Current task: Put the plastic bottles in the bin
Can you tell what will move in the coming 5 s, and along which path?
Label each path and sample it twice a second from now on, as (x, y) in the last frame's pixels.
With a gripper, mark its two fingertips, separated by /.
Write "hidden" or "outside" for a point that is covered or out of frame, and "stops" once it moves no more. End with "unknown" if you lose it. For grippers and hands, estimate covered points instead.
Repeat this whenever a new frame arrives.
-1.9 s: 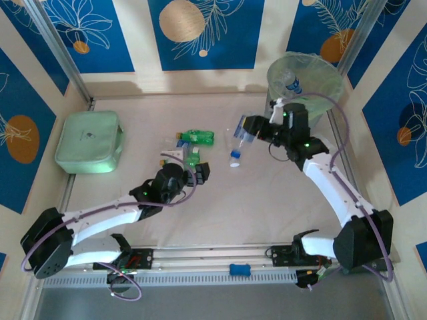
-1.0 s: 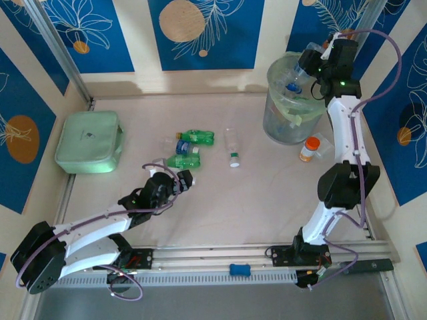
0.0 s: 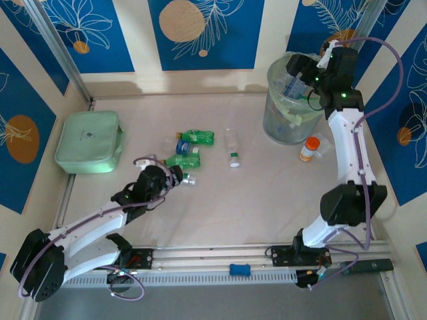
clear bottle with white cap: (177, 179) (177, 179) (177, 179) (177, 179) (178, 175) (178, 170) (181, 168) (185, 168) (188, 169) (190, 168) (192, 166)
robot's left gripper: (155, 176)/(176, 169) (154, 172)/(175, 159) (154, 180)/(169, 162) (157, 185)/(169, 167) (160, 186)/(168, 173) (161, 169)/(168, 160) (172, 156)/(180, 149) (178, 157)/(187, 151) (178, 160)/(186, 153) (182, 161)/(189, 153) (182, 163)/(193, 149)
robot's right gripper: (293, 62)/(314, 71) (246, 99)/(269, 99) (235, 130)/(257, 129) (235, 142)/(256, 142) (237, 144)/(259, 145) (225, 146)/(244, 146) (195, 162)/(207, 160) (188, 171)/(197, 169) (185, 172)/(194, 171) stops

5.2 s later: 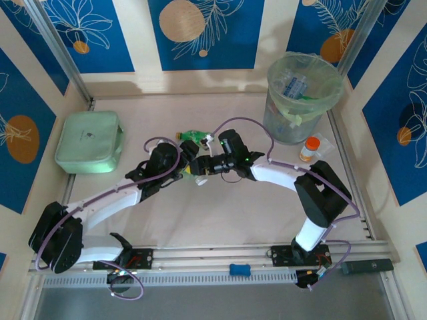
clear bottle with blue cap: (294, 87) (294, 87) (294, 87) (294, 87) (294, 89) (302, 91) stops
clear bottle with white cap: (193, 165) (218, 142) (270, 84) (309, 73) (320, 73) (316, 89) (317, 92) stops
robot's left gripper: (183, 164)/(196, 148) (159, 162)/(173, 146) (164, 169)/(181, 157) (180, 170)/(197, 161) (189, 167)/(205, 158) (189, 166)/(205, 157) (180, 168)/(196, 158) (165, 169)/(180, 158) (161, 171)/(176, 159) (155, 174)/(170, 162) (155, 175)/(171, 162)
robot's right gripper: (188, 169)/(196, 168) (211, 150)/(220, 150) (261, 93)/(271, 95) (300, 80)/(312, 84) (310, 79)/(323, 85) (308, 74)/(329, 84) (269, 95)/(291, 99) (232, 140)/(254, 139) (222, 144)/(243, 141) (226, 145)/(240, 142) (227, 142)/(238, 140)

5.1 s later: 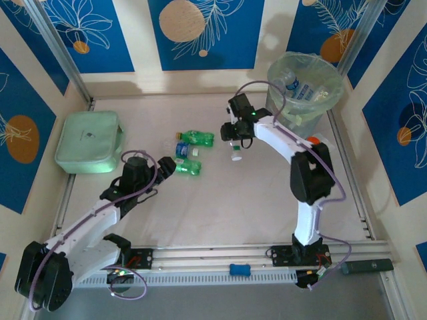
clear bottle with green neck label: (234, 139) (260, 104) (312, 78) (308, 82) (304, 86) (301, 89) stops
robot's left gripper: (156, 175)/(172, 163) (171, 173)/(187, 163) (196, 172)/(215, 168) (197, 174)/(217, 173) (193, 173)/(213, 172) (184, 167)/(206, 165) (166, 164)/(187, 156) (166, 174)/(184, 159) (172, 172)/(185, 154) (176, 173)/(185, 160) (174, 174)/(181, 163)
robot's right gripper: (227, 136)/(238, 134) (254, 99)/(266, 100) (307, 73)/(316, 80) (314, 59)/(321, 68) (308, 64)/(319, 78) (306, 68)/(322, 82) (250, 113)/(270, 117) (232, 141)/(253, 142) (231, 148)/(252, 148) (235, 149)/(256, 150) (229, 152)/(250, 151)

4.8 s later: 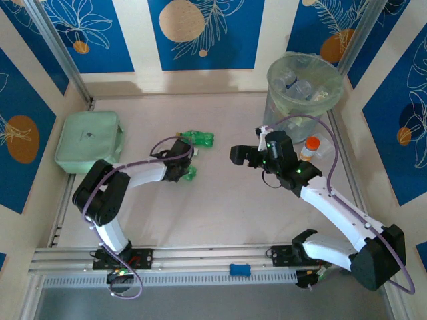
green bottle with yellow cap: (180, 167) (179, 162) (179, 158) (181, 161) (183, 158) (197, 141) (244, 102) (299, 73) (324, 71) (322, 79) (318, 86)
robot's left gripper: (176, 173)/(183, 162) (171, 165)/(178, 155) (178, 160)/(185, 150) (180, 164)/(187, 155) (183, 162)/(188, 152) (179, 162)/(190, 145) (162, 159)/(177, 145) (179, 163)/(196, 153) (181, 165)/(198, 156) (181, 164)/(198, 155) (178, 159)/(196, 151)
robot's right gripper: (234, 150)/(255, 150) (213, 157)/(229, 155) (188, 167)/(200, 161) (186, 170)/(197, 165) (187, 168)/(195, 164) (197, 158)/(205, 154) (238, 124)/(248, 122) (293, 86)/(308, 88) (317, 82)/(330, 88) (312, 84)/(330, 93) (311, 79)/(334, 89)

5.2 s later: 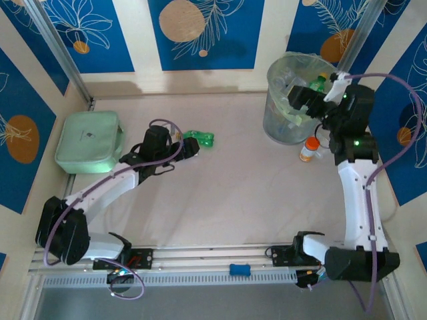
clear bottle with blue label and white cap: (180, 149) (180, 149) (180, 149) (182, 156) (186, 166) (190, 166) (197, 160) (204, 157) (210, 158) (216, 149) (245, 111)
robot's left gripper: (176, 151)/(195, 145) (174, 139)/(193, 134) (170, 134)/(189, 132) (167, 151)/(187, 149) (173, 168)/(193, 167) (180, 172)/(197, 176) (188, 172)/(199, 176) (201, 160)/(211, 163) (207, 160)/(216, 164) (202, 158)/(219, 165) (189, 156)/(209, 161)
robot's right gripper: (295, 89)/(319, 96) (248, 134)/(268, 136) (235, 151)/(254, 154) (231, 152)/(250, 154) (225, 153)/(244, 154) (222, 153)/(241, 154) (220, 151)/(239, 153) (212, 146)/(227, 149) (204, 148)/(216, 151) (206, 147)/(216, 149) (240, 100)/(250, 102)

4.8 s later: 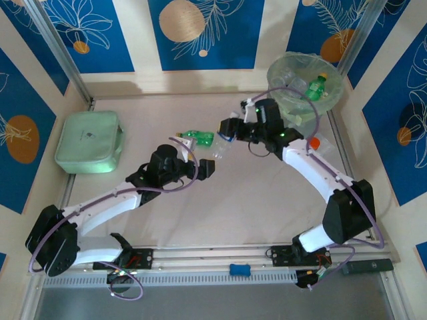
clear bottle with blue label and white cap: (225, 136) (274, 73) (284, 60) (291, 55) (293, 64) (294, 69) (295, 75) stops
small green soda bottle: (196, 138) (196, 138) (196, 138) (196, 138) (196, 138) (196, 138) (196, 138) (196, 138) (196, 140) (198, 145) (201, 149)
robot's left gripper: (195, 154)/(214, 161) (182, 161)/(204, 164) (181, 162)/(202, 164) (174, 163)/(195, 164) (173, 164)/(195, 166) (165, 150)/(188, 150) (172, 125)/(194, 127) (182, 122)/(201, 125) (187, 130)/(205, 133) (190, 141)/(207, 144) (193, 155)/(211, 160)
robot's right gripper: (221, 127)/(231, 129) (270, 65)/(281, 69) (286, 43)/(298, 48) (290, 46)/(302, 52) (291, 51)/(308, 60) (300, 53)/(321, 63) (281, 88)/(302, 97) (253, 125)/(272, 131) (243, 140)/(261, 147) (240, 141)/(258, 147) (239, 141)/(257, 148)

